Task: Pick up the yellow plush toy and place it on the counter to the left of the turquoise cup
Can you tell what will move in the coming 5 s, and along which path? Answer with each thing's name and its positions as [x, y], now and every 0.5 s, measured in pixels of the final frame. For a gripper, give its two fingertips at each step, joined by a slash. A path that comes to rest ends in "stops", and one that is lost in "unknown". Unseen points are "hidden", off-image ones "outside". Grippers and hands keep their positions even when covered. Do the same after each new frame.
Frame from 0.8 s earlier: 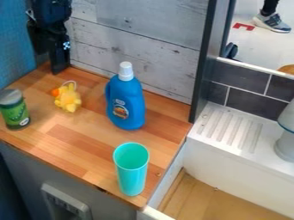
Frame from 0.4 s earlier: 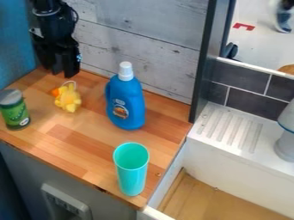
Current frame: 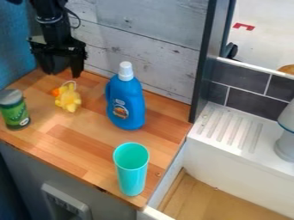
yellow plush duck toy: [68, 98] [68, 98] [66, 96] [62, 91] [63, 106] [65, 125] [69, 148] [72, 154] [77, 154] stops
black robot gripper: [49, 73]/[76, 77] [50, 88]/[78, 90] [51, 96]/[77, 97] [53, 93]/[72, 95] [55, 109]/[71, 113] [56, 129]/[71, 136] [61, 152]/[74, 160] [61, 159]/[78, 168] [56, 113]/[82, 126] [87, 59]/[110, 72] [112, 32]/[133, 45]

